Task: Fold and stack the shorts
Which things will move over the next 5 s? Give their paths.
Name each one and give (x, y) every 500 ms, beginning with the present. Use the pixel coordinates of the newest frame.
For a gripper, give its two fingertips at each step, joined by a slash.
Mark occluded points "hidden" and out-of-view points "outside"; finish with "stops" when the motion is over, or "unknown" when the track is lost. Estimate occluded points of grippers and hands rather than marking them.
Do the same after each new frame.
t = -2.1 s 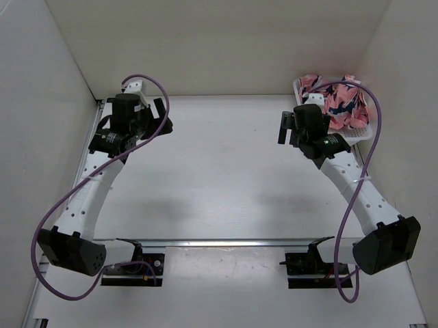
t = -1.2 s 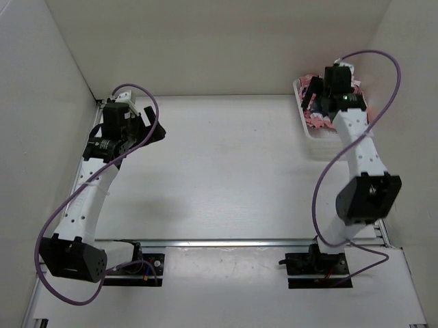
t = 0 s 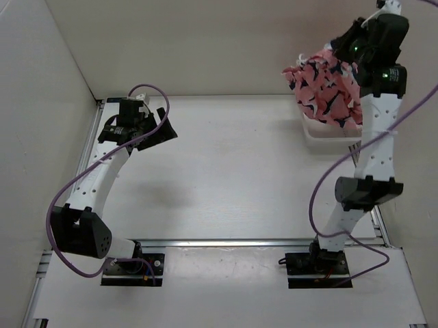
pink shark-print shorts: (328, 88) (277, 140) (252, 166) (252, 166) (252, 166) (245, 157) (180, 102) (191, 121) (202, 137) (203, 139) (205, 139)
robot's left gripper: (156, 143)/(175, 135) (113, 127)/(132, 113) (159, 155)/(175, 148) (181, 164)/(198, 158) (195, 169)/(208, 166) (199, 160)/(199, 160) (125, 76)/(125, 76) (174, 138)/(193, 131) (147, 132)/(153, 128) (136, 162)/(149, 147) (139, 162)/(143, 158)
robot's right gripper: (332, 42)/(332, 42) (223, 131)/(225, 130) (245, 143)/(263, 143) (219, 176)/(239, 176) (227, 178)/(227, 178) (235, 175)/(235, 175) (222, 78)/(222, 78) (261, 105)/(277, 108) (248, 156)/(253, 156) (225, 176)/(240, 184) (228, 172)/(237, 185)

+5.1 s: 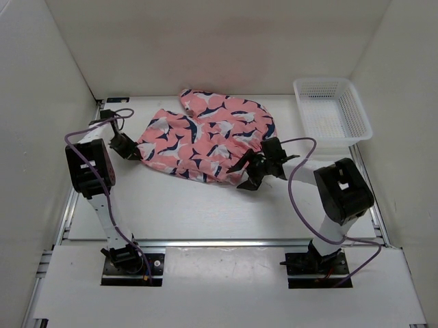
pink shark-print shorts: (205, 139) (206, 135) (208, 131) (223, 152) (223, 154) (223, 154) (224, 140) (222, 117) (198, 122) (150, 182) (134, 187)
robot's left gripper: (141, 159)/(142, 159) (141, 156)/(141, 156) (141, 146)/(141, 146) (145, 183)/(157, 172) (147, 193)/(163, 179) (155, 198)/(168, 186) (163, 185)/(163, 185) (141, 91)/(141, 91) (75, 98)/(75, 98) (68, 93)/(68, 93) (131, 96)/(131, 96)
robot's right gripper: (227, 172)/(237, 186) (227, 175)/(231, 182) (241, 145)/(241, 145) (273, 176)/(288, 185) (277, 192)/(287, 201) (270, 185)/(282, 201) (272, 184)/(272, 184) (280, 96)/(280, 96) (307, 100)/(307, 100) (307, 122)/(307, 122) (246, 148)/(246, 148)

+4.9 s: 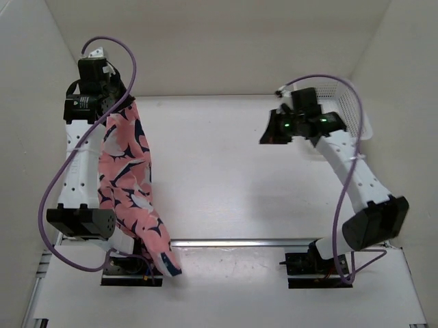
pink shark-print shorts: (130, 188) (154, 179) (170, 158) (170, 159) (166, 147) (165, 151) (158, 150) (158, 155) (160, 160) (170, 148) (178, 143)
robot's left gripper: (131, 97)/(131, 97) (139, 70)/(139, 70) (171, 52)/(171, 52) (163, 56)/(163, 56) (157, 48)/(157, 48) (147, 56)/(147, 56) (139, 61)/(139, 61) (140, 62)/(140, 62) (143, 63)/(143, 63) (169, 43)/(169, 43) (171, 47)/(171, 47)
robot's right gripper: (259, 142)/(259, 142) (210, 163)/(224, 161) (201, 164)/(217, 161) (183, 158)/(183, 158) (218, 105)/(222, 104) (182, 166)/(195, 159) (175, 142)/(175, 142) (169, 156)/(175, 152) (166, 168)/(166, 168) (187, 139)/(191, 135) (194, 160)/(195, 160)

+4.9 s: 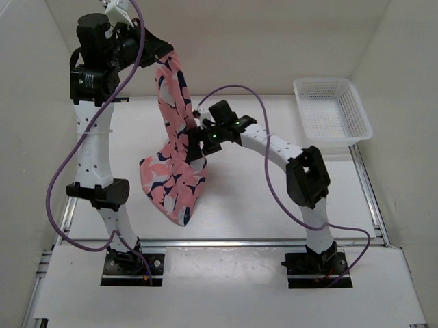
pink shark-print shorts: (174, 152) (193, 126) (221, 159) (225, 171) (219, 173) (219, 174) (213, 149) (207, 123) (211, 154) stops
robot's left gripper: (172, 46)/(172, 46) (153, 34)/(153, 34) (156, 106)/(156, 106) (149, 136)/(149, 136) (139, 163)/(139, 163) (137, 164)/(137, 164) (125, 136)/(125, 136) (119, 95)/(119, 95) (136, 184)/(151, 170) (138, 194)/(151, 180) (140, 207)/(150, 196)
robot's right gripper: (187, 160)/(200, 155) (223, 103)/(223, 103) (225, 171)/(246, 164) (253, 145)/(262, 145) (218, 144)/(233, 141) (215, 151)/(221, 150) (226, 117)/(226, 117) (265, 72)/(265, 72) (279, 177)/(299, 180) (268, 193)/(279, 199) (260, 183)/(278, 196)

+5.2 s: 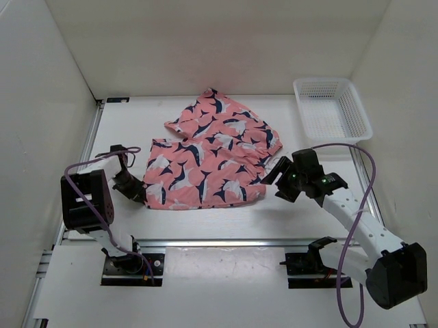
pink shark-print shorts: (212, 155) (212, 153) (211, 151) (209, 132) (200, 118) (192, 155) (200, 179) (201, 172) (202, 170) (207, 183) (211, 191)
robot's left gripper: (145, 202)/(145, 202) (144, 192)/(144, 192) (144, 192)/(144, 192) (136, 154)/(136, 154) (80, 88)/(80, 88) (47, 124)/(47, 124) (124, 97)/(124, 97) (131, 101)/(131, 101) (136, 125)/(136, 125) (141, 179)/(141, 179) (147, 213)/(159, 202)
robot's right gripper: (262, 181)/(276, 193) (256, 195)/(264, 208) (253, 188)/(257, 195) (261, 140)/(261, 140) (292, 87)/(292, 87) (308, 116)/(308, 116) (269, 131)/(269, 131) (249, 119)/(249, 119) (254, 131)/(254, 131) (269, 152)/(269, 152) (279, 177)/(288, 180)

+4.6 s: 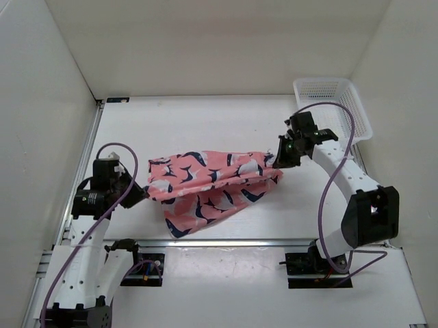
pink shark-print shorts: (209, 187) (212, 193) (212, 193) (212, 193) (206, 187) (203, 183) (203, 183) (207, 177) (206, 173) (207, 170) (207, 166)
robot's left gripper: (147, 194)/(147, 194) (146, 217)/(162, 205) (155, 206)/(166, 198) (165, 210)/(178, 201) (168, 183)/(174, 179) (135, 170)/(149, 160) (146, 209)/(153, 201) (151, 191)/(157, 186) (140, 185)/(155, 172) (144, 200)/(155, 190) (150, 182)/(150, 182)
robot's right gripper: (275, 166)/(275, 166) (278, 173)/(296, 177) (273, 176)/(290, 181) (269, 181)/(285, 188) (264, 190)/(265, 190) (269, 180)/(280, 187) (267, 191)/(279, 199) (265, 196)/(271, 202) (264, 198)/(264, 198) (265, 195)/(265, 195) (269, 185)/(269, 185)

